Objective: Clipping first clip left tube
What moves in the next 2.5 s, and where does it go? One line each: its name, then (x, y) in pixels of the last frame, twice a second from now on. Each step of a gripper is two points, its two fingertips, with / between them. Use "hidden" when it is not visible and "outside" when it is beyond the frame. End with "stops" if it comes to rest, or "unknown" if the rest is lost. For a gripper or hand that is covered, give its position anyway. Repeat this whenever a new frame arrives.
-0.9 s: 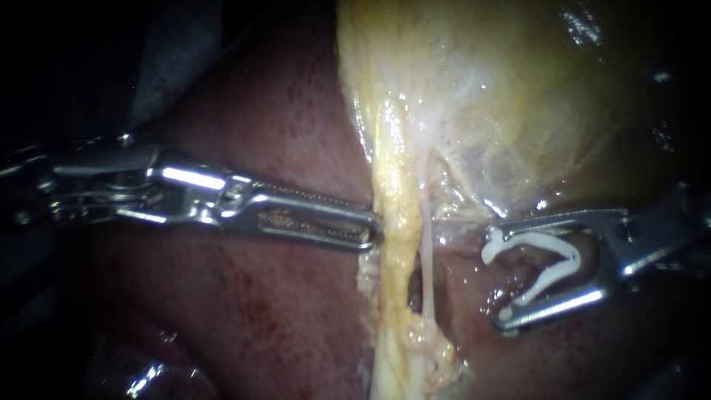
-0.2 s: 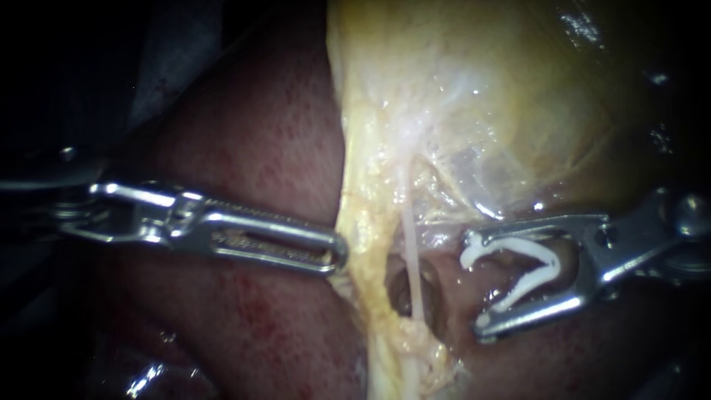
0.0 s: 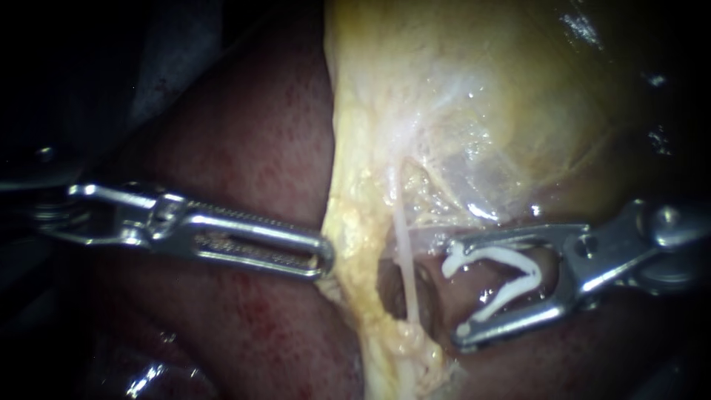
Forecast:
white surgical clip: (494, 286) (453, 306) (412, 316) (387, 331) (373, 338) (366, 341)
right gripper: (447, 247)/(458, 343) (408, 268)/(416, 356) (369, 283)/(372, 363) (345, 299)/(347, 378) (332, 311)/(336, 380) (325, 318)/(331, 380)

